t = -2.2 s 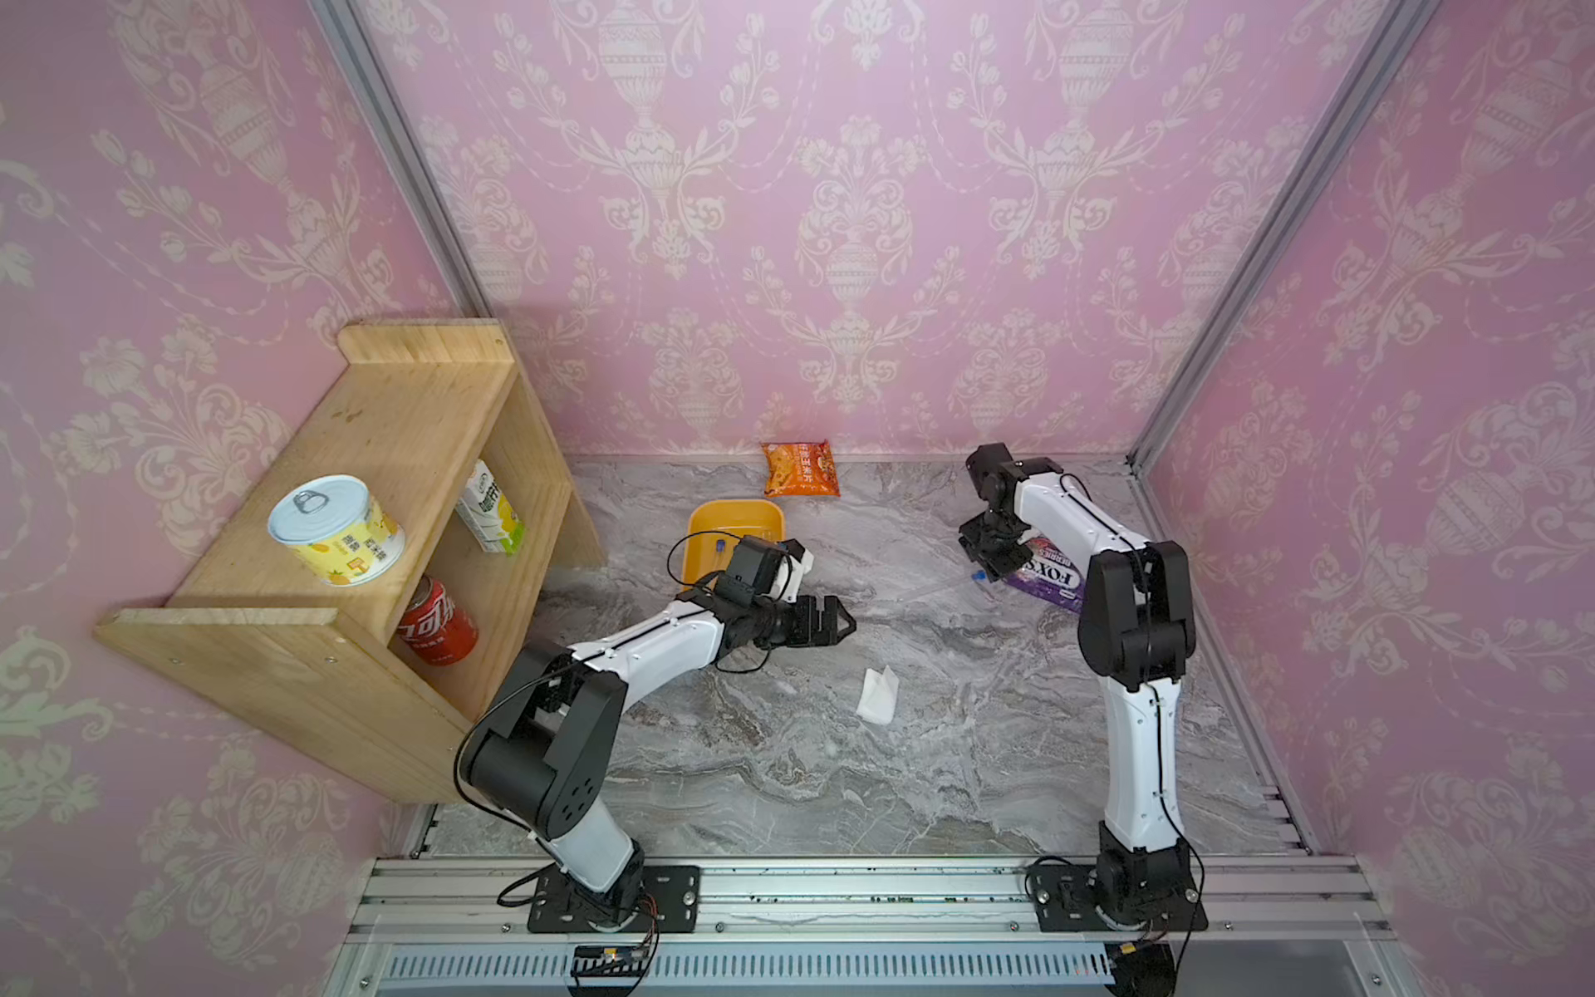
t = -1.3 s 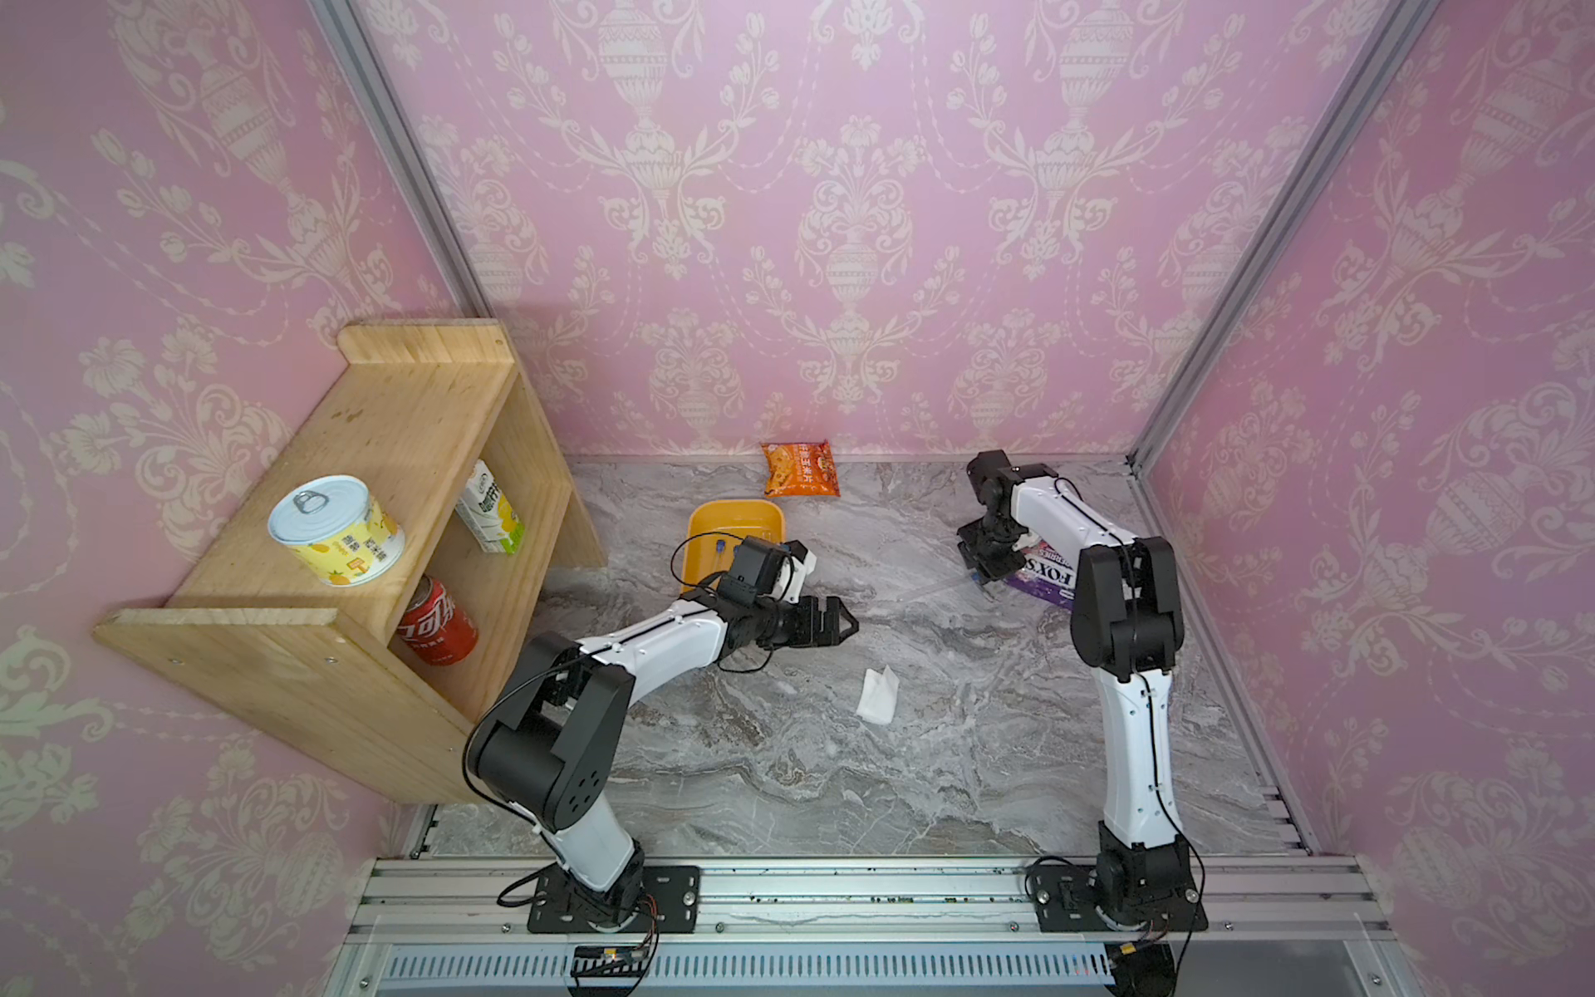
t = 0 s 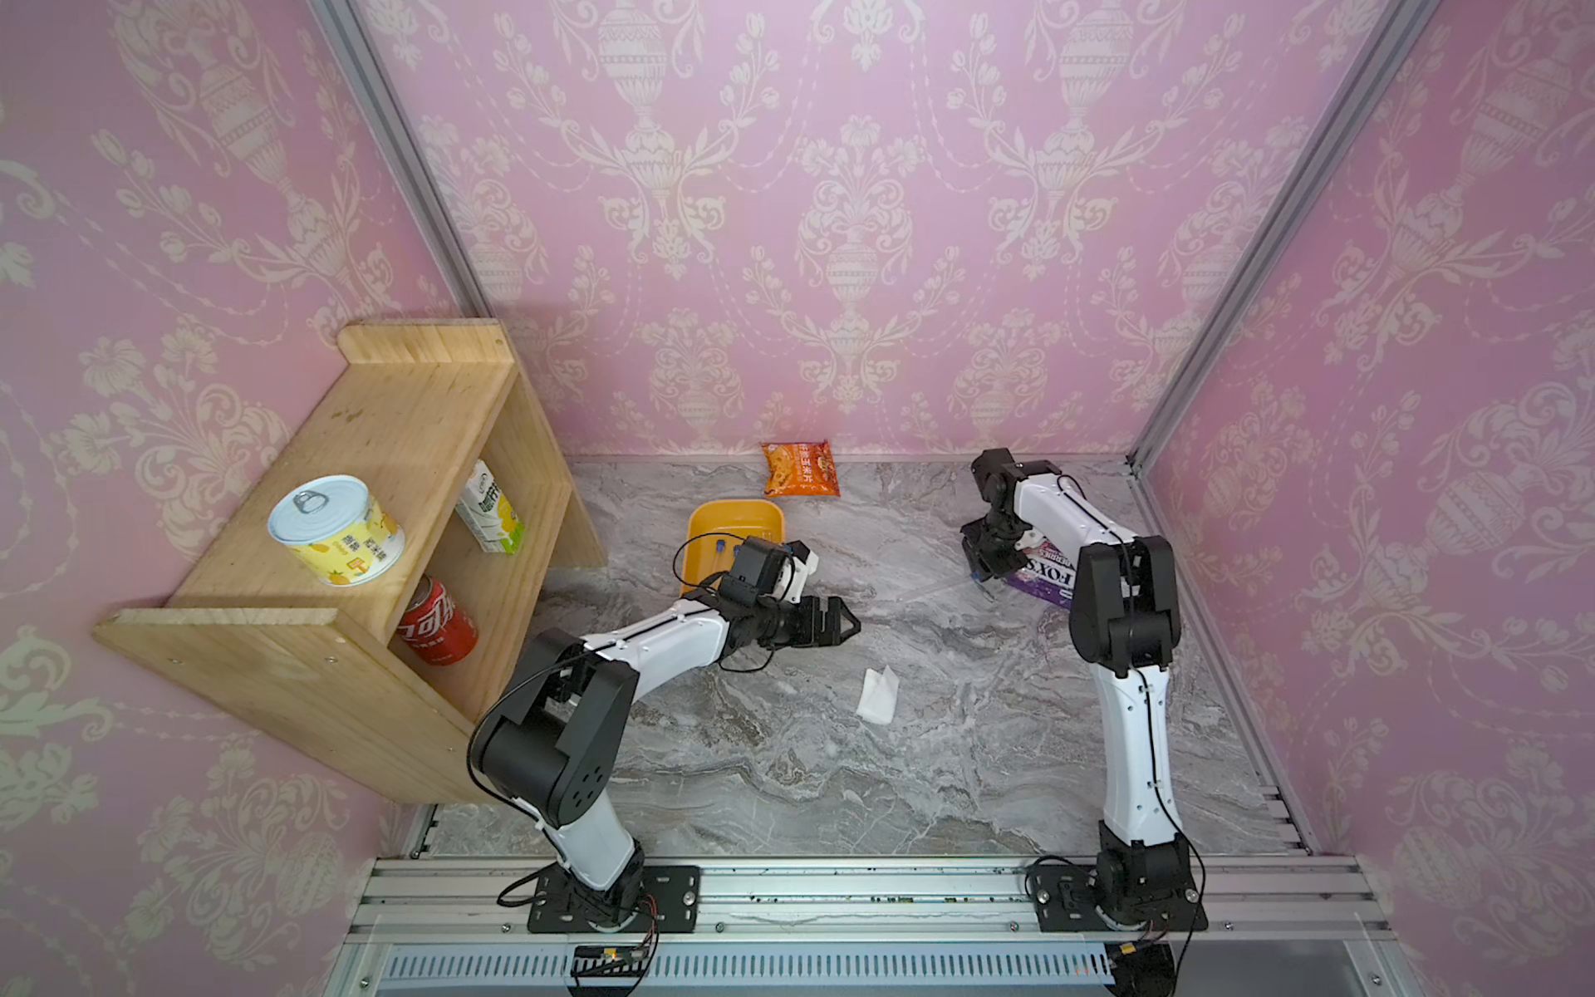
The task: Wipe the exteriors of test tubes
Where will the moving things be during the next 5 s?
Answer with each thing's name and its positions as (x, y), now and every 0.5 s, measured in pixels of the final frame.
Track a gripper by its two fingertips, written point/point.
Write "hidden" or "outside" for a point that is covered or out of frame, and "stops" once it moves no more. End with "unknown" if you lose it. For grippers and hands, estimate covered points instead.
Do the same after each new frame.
white wipe: (877, 695) (877, 695) (877, 695) (877, 695) (877, 695) (877, 695) (877, 696) (877, 700) (877, 700) (878, 693) (887, 662)
blue-capped test tube: (989, 591) (989, 591) (989, 591) (989, 591) (992, 593) (1003, 602) (1029, 617) (1039, 624) (1039, 626) (1034, 629) (1014, 630)
robot's left gripper: (812, 633)/(859, 629) (813, 634)/(860, 630) (813, 634)/(860, 630) (813, 636)/(860, 631) (827, 665)/(878, 667) (852, 668)/(903, 687) (853, 669)/(888, 685) (859, 675)/(883, 687) (869, 678)/(876, 681) (870, 680)/(872, 681) (888, 629)/(889, 630)
robot's right gripper: (977, 570)/(984, 579) (977, 572)/(981, 578) (977, 571)/(982, 578) (977, 572)/(981, 578) (980, 585)/(984, 591) (991, 588)/(996, 595) (1022, 607)/(1027, 614) stops

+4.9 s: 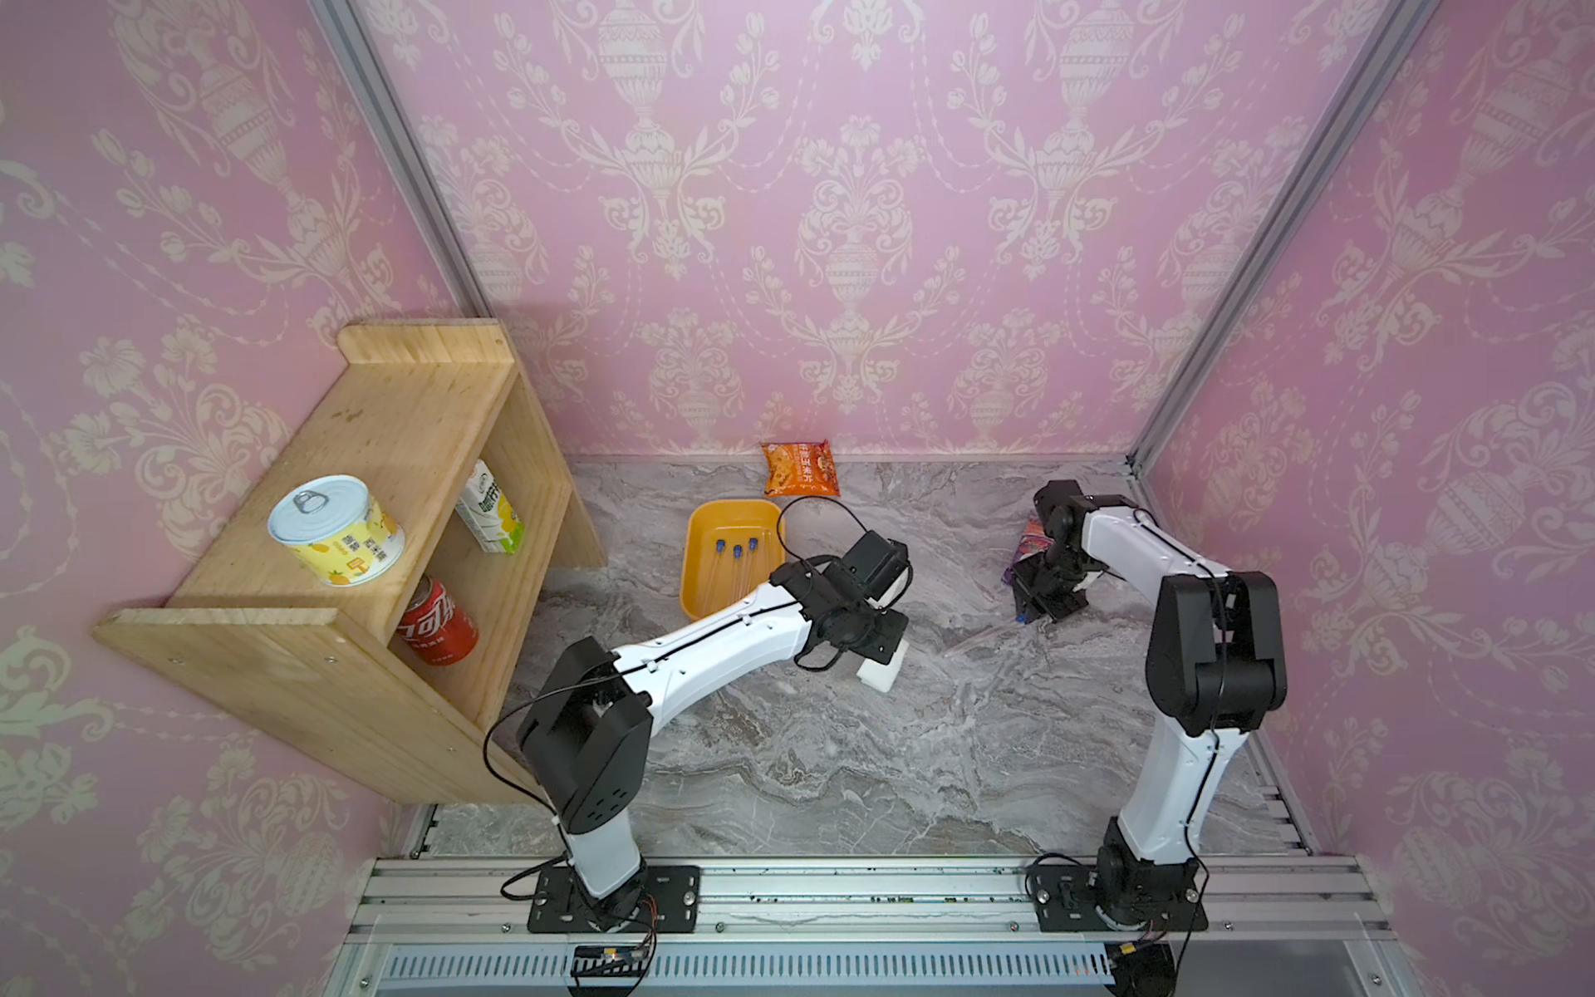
white wipe: (882, 665) (910, 650) (920, 655) (923, 663) (927, 671) (941, 662) (958, 647) (974, 633) (955, 652) (954, 652) (965, 645)
blue-capped test tube: (1022, 631) (985, 629) stops
robot's left gripper: (882, 638)/(884, 638) (906, 625)/(907, 625) (940, 619)/(941, 620) (949, 614)/(950, 615) (918, 648)/(919, 648) (934, 632)/(934, 632) (958, 611)/(959, 611) (966, 611)/(967, 611) (941, 631)/(942, 631) (955, 623)/(956, 623) (969, 613)/(970, 613)

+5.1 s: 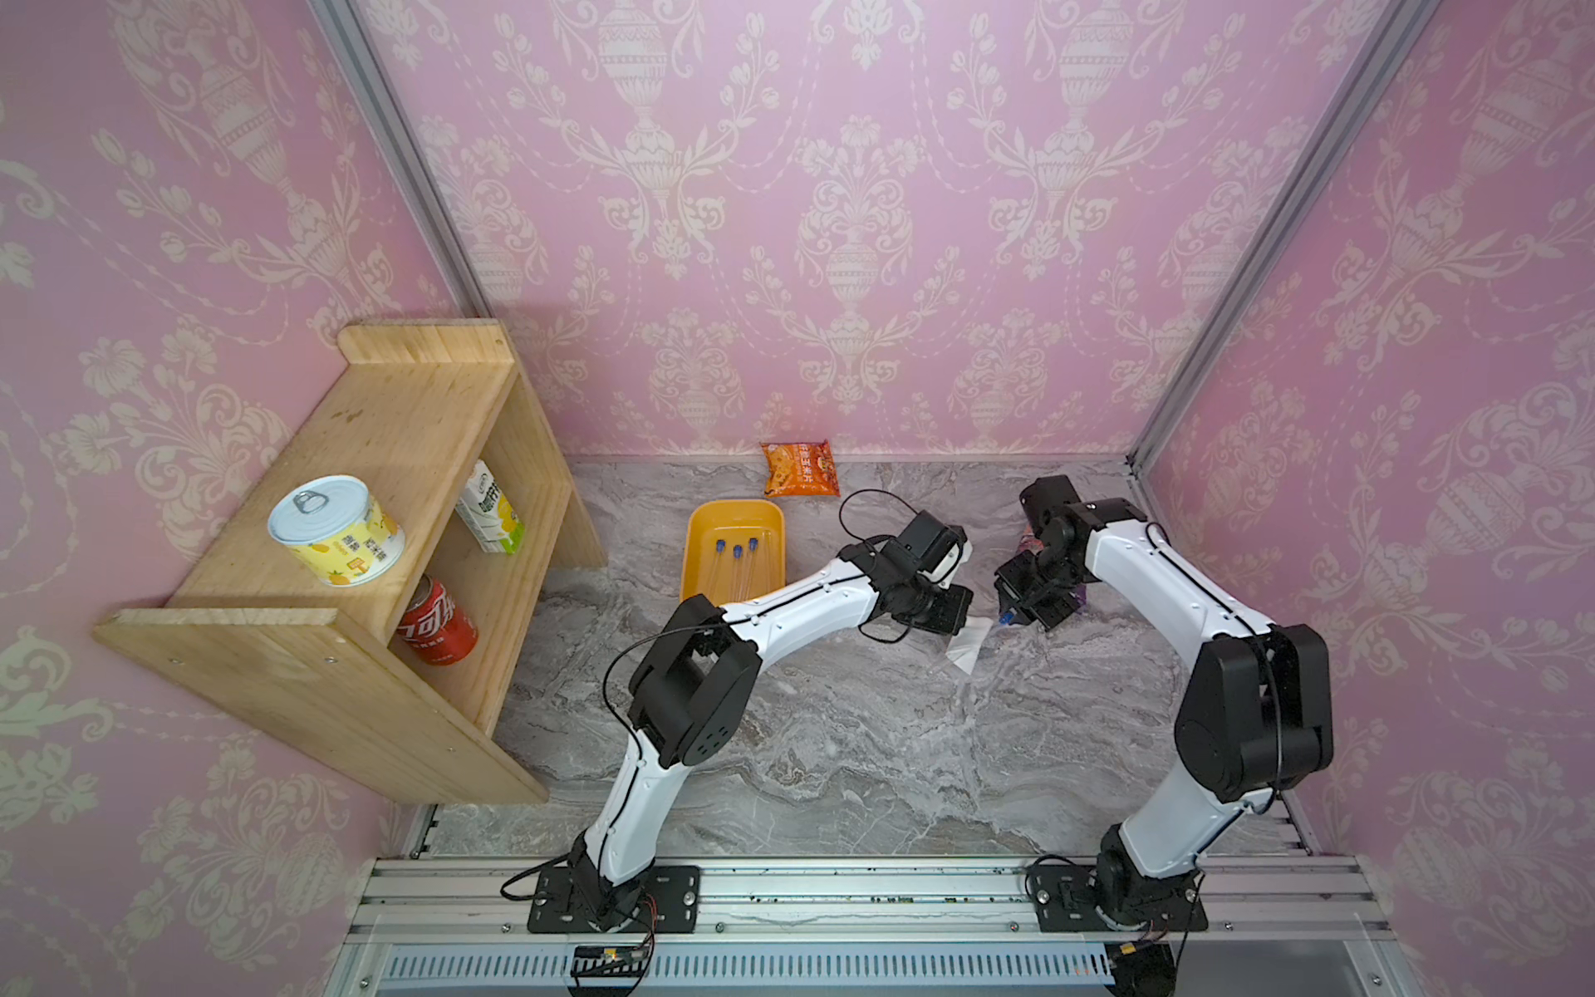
white wipe: (967, 643) (967, 641) (966, 642) (939, 657) (917, 643) (966, 618) (971, 639) (976, 647) (980, 624) (972, 631) (939, 662)
robot's left gripper: (962, 622)/(963, 622) (961, 619)/(962, 619) (964, 617)/(966, 618) (934, 638)/(935, 638) (906, 615)/(908, 616) (971, 596)/(972, 596) (977, 617)/(979, 618) (965, 625)/(967, 625) (976, 600)/(977, 600) (961, 620)/(962, 620) (931, 642)/(932, 642)

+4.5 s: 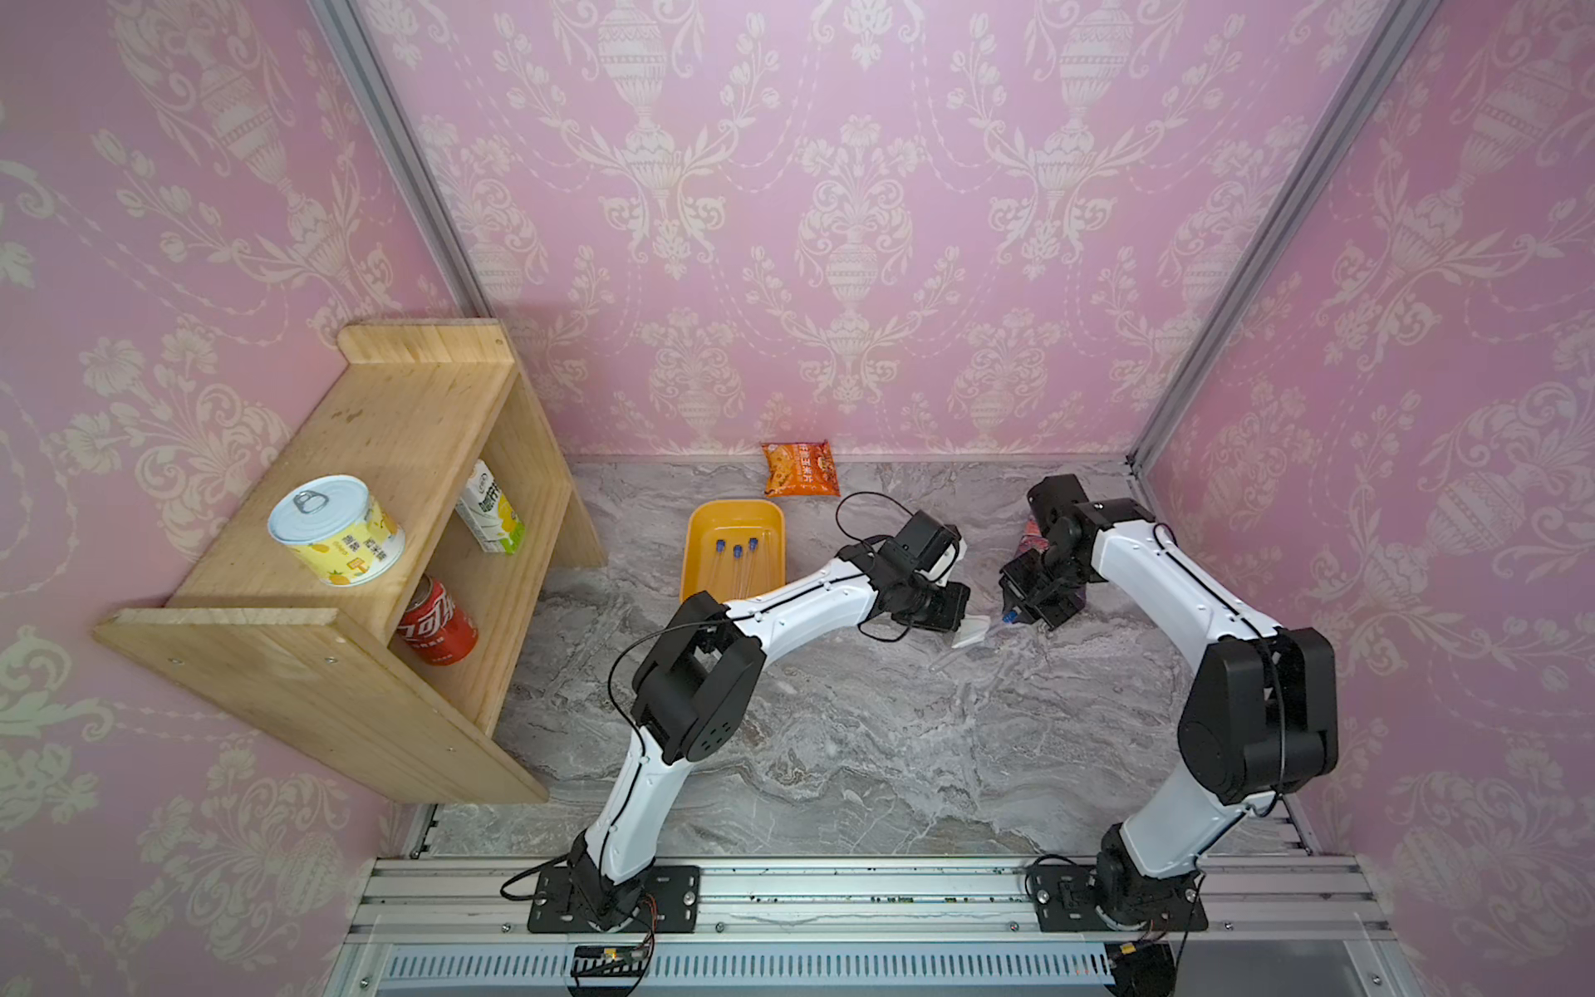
white wipe: (972, 631) (939, 662) (914, 638) (942, 619) (972, 624) (979, 623) (981, 619) (943, 637) (895, 660) (847, 683) (778, 710)
blue-capped test tube: (992, 626) (988, 628) (987, 628) (985, 628) (986, 628) (990, 623) (994, 617) (986, 607) (975, 596) (964, 585) (848, 561)
robot's left gripper: (961, 620)/(962, 620) (931, 642)/(932, 642) (876, 625)/(877, 625) (948, 596)/(949, 596) (988, 604)/(989, 604) (973, 627)/(974, 627) (984, 613)/(985, 613) (993, 611)/(994, 611) (954, 649)/(954, 649) (841, 656)/(842, 656) (761, 692)/(763, 691)
robot's right gripper: (1008, 612)/(1014, 620) (1009, 612)/(1015, 620) (1007, 605)/(1013, 612) (1005, 617)/(1011, 624) (1002, 615)/(1008, 622) (1010, 603)/(1015, 610) (1008, 604)/(1014, 612) (1025, 599)/(1030, 607) (1030, 590)/(1035, 598) (993, 578)/(999, 585) (860, 540)/(866, 545)

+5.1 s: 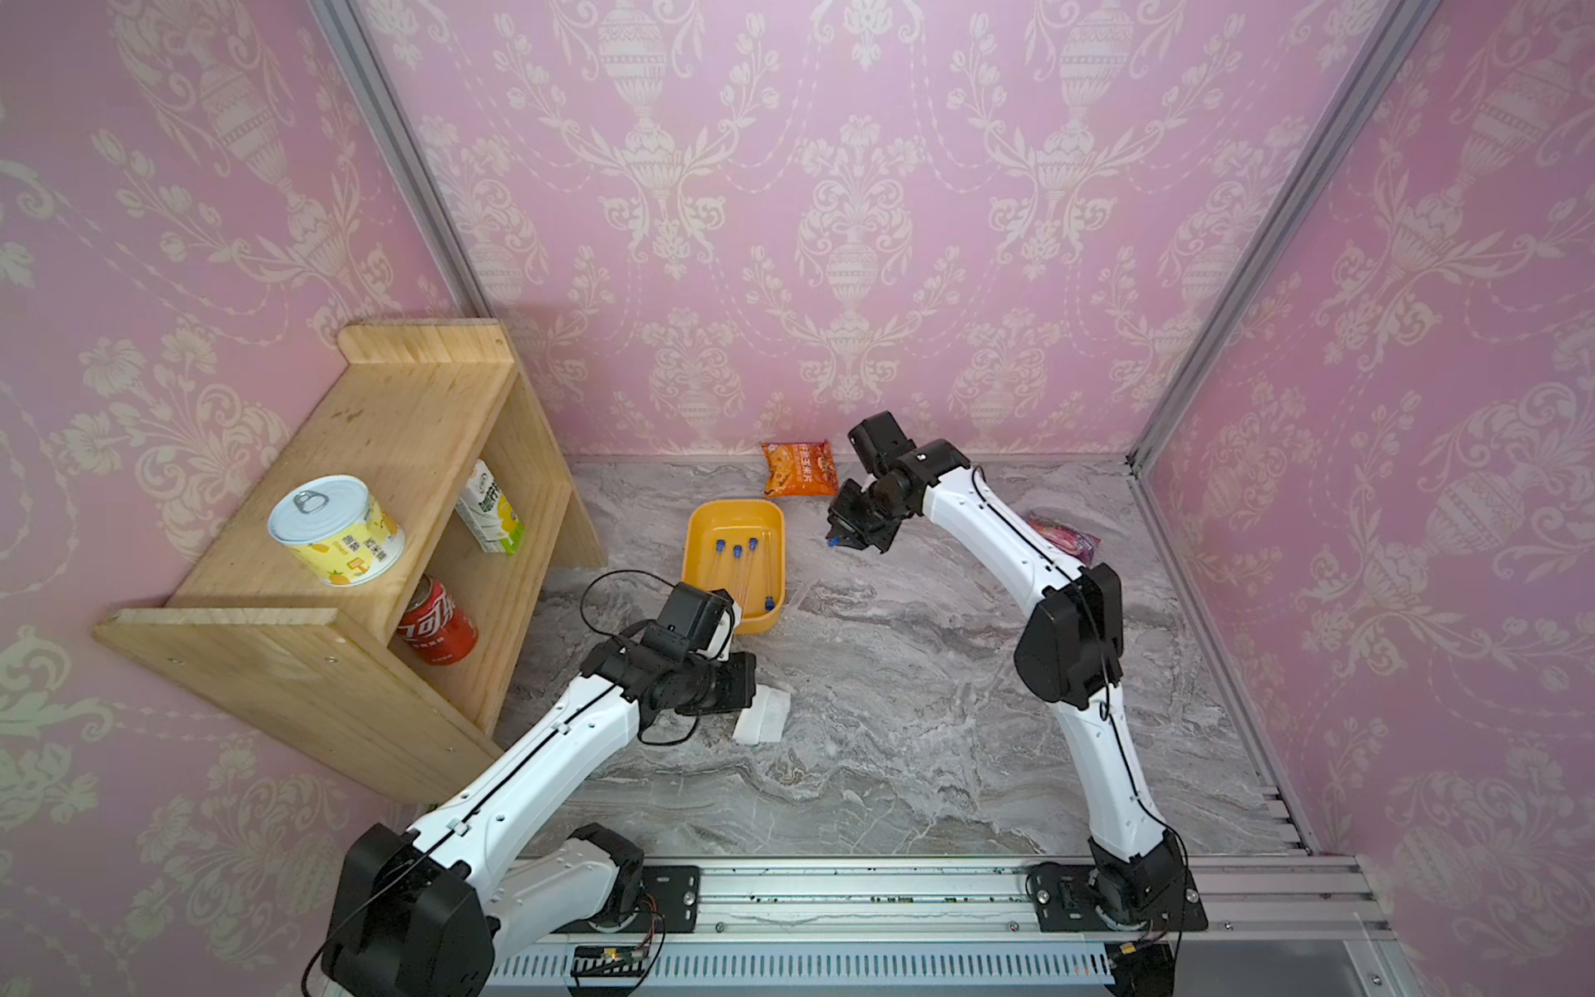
white wipe: (763, 715) (743, 715) (744, 714) (745, 713) (747, 711) (748, 710) (757, 706) (862, 680) (933, 664) (930, 685) (919, 696)
blue-capped test tube: (820, 556) (760, 566) (753, 571) (746, 576) (747, 578) stops
robot's left gripper: (753, 692)/(754, 692) (734, 694)/(735, 693) (732, 693)/(734, 693) (733, 691)/(734, 691) (736, 689)/(737, 689) (736, 688)/(737, 688) (744, 685)/(745, 685) (872, 673)/(873, 673) (878, 649)/(937, 651) (859, 664)/(918, 669) (858, 672)/(916, 678)
robot's right gripper: (832, 535)/(838, 540) (769, 532)/(775, 536) (755, 514)/(761, 517) (752, 524)/(759, 525) (748, 534)/(757, 535) (750, 542)/(764, 543) (779, 504)/(796, 504) (994, 538)/(1030, 544) (1006, 640)/(1077, 653) (986, 650)/(1053, 662) (960, 692)/(970, 692)

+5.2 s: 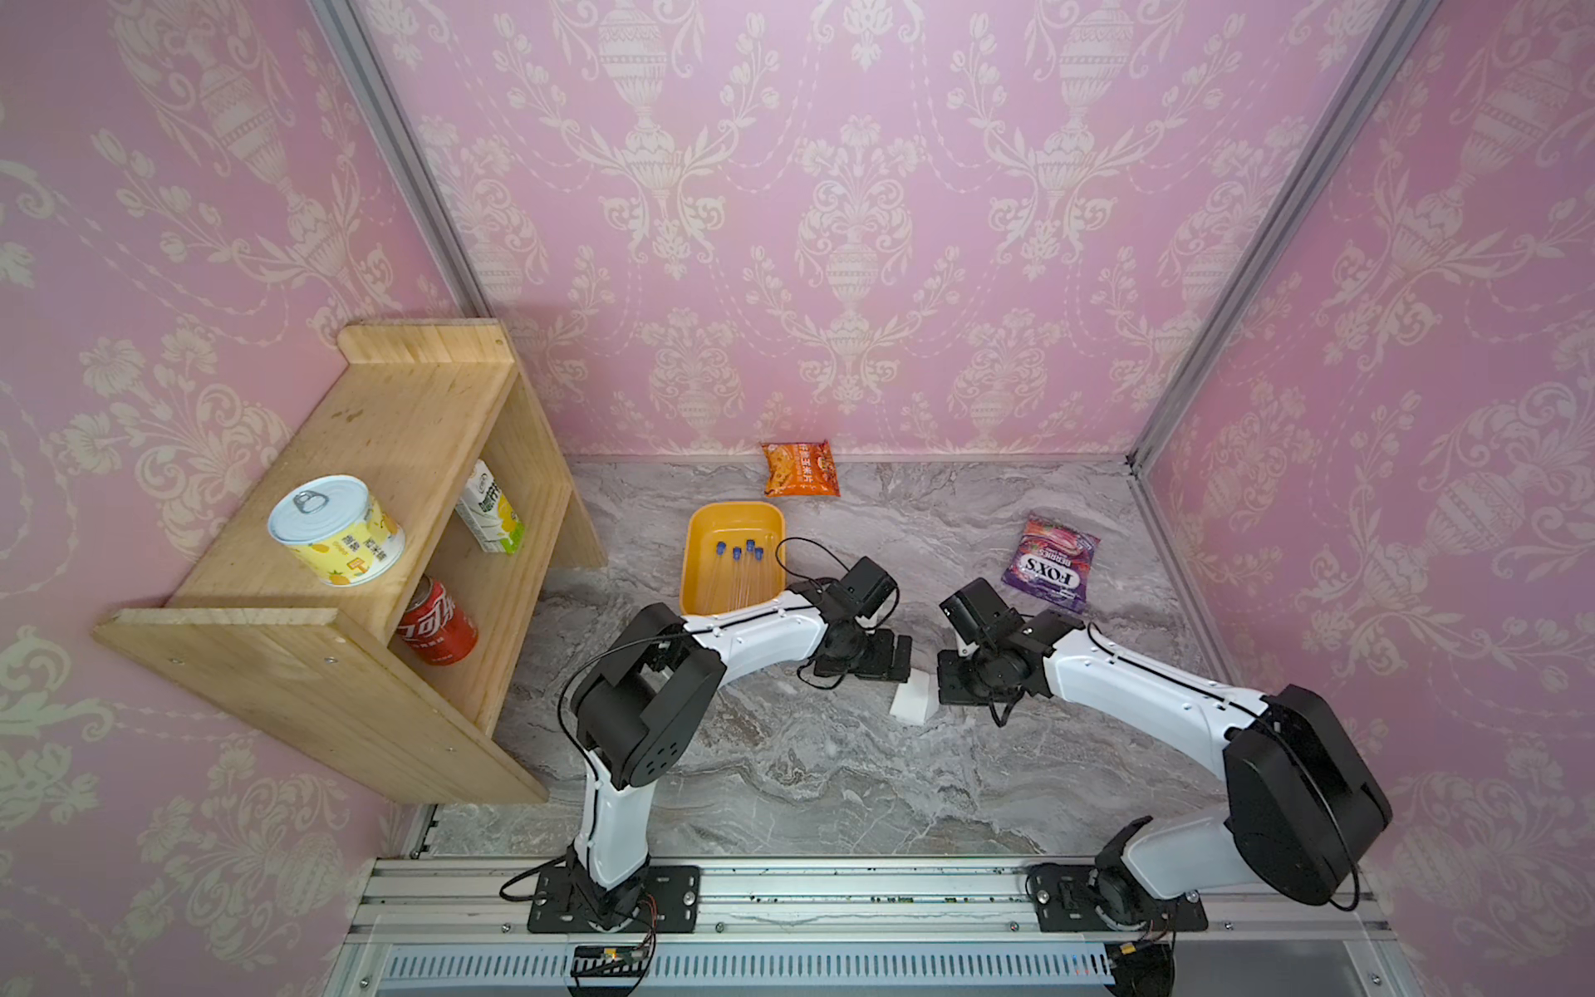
white wipe: (915, 695) (908, 694) (898, 689) (880, 678) (867, 690) (867, 690) (860, 685) (830, 673) (821, 664) (868, 658) (890, 646)
robot's left gripper: (850, 671)/(908, 675) (848, 669)/(906, 672) (844, 667)/(902, 670) (814, 646)/(874, 646) (811, 676)/(868, 675) (815, 673)/(872, 672) (810, 674)/(867, 672) (773, 662)/(832, 655) (751, 666)/(812, 659) (819, 648)/(873, 637) (838, 648)/(888, 630)
robot's right gripper: (950, 689)/(951, 689) (922, 688)/(923, 688) (918, 686)/(919, 686) (916, 678)/(917, 678) (892, 660)/(917, 665) (876, 685)/(909, 686) (882, 682)/(902, 683) (880, 674)/(898, 675) (876, 678)/(924, 681) (892, 675)/(935, 684) (877, 669)/(886, 671)

